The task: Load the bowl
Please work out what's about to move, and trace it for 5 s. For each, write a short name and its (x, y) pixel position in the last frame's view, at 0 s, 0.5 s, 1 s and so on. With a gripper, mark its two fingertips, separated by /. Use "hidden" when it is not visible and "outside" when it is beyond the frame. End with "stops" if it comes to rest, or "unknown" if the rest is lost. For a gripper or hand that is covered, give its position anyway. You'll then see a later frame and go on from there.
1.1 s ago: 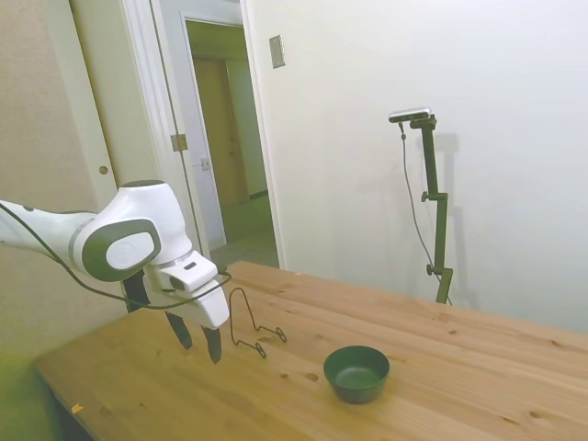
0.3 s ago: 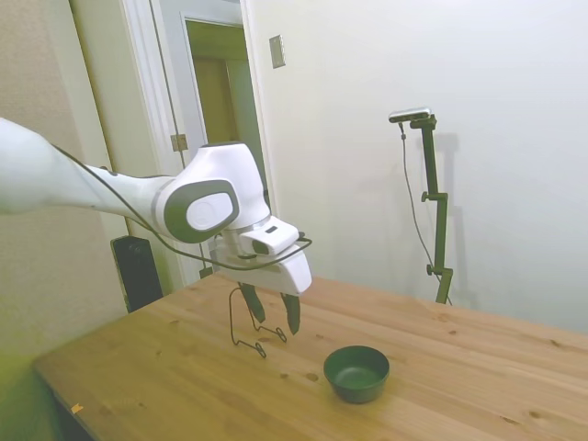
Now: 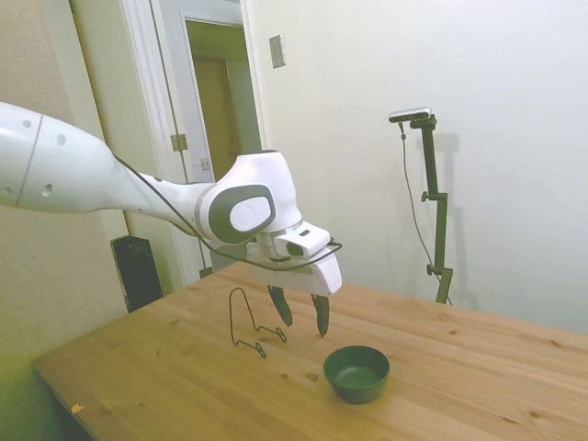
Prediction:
dark green bowl: (356, 374) (356, 374) (356, 374) (356, 374) (356, 374) (356, 374) (353, 371) (336, 353) (320, 336) (295, 325) (270, 313)
robot gripper: (289, 326)/(322, 337) (310, 336)/(345, 347) (323, 350)/(358, 361) (319, 357)/(355, 373) (320, 364)/(351, 379) (325, 366)/(345, 375) (327, 363)/(335, 366) (312, 344)/(319, 347) (297, 324)/(303, 328) (275, 312)/(281, 315) (253, 299)/(260, 303)

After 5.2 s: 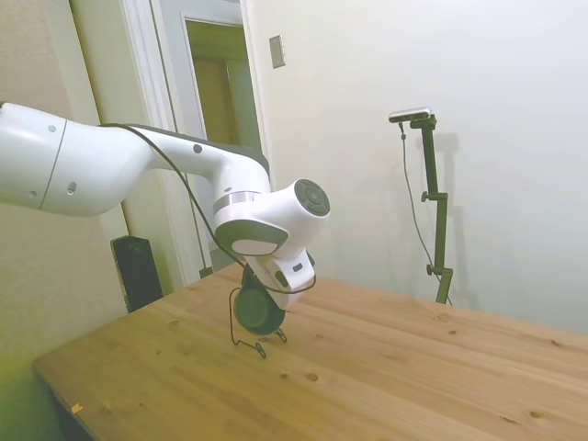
dark green bowl: (260, 309) (253, 303) (245, 297) (246, 300) (252, 308) (253, 315) (254, 319) stops
robot gripper: (244, 294)/(251, 298) (237, 288)/(244, 292) (230, 283)/(236, 286) (230, 285)/(237, 289) (236, 292)/(242, 296) (237, 299)/(244, 303) (239, 302)/(245, 306) (238, 302)/(248, 308) (237, 298)/(258, 312) (237, 292)/(263, 311) (239, 287)/(266, 307)

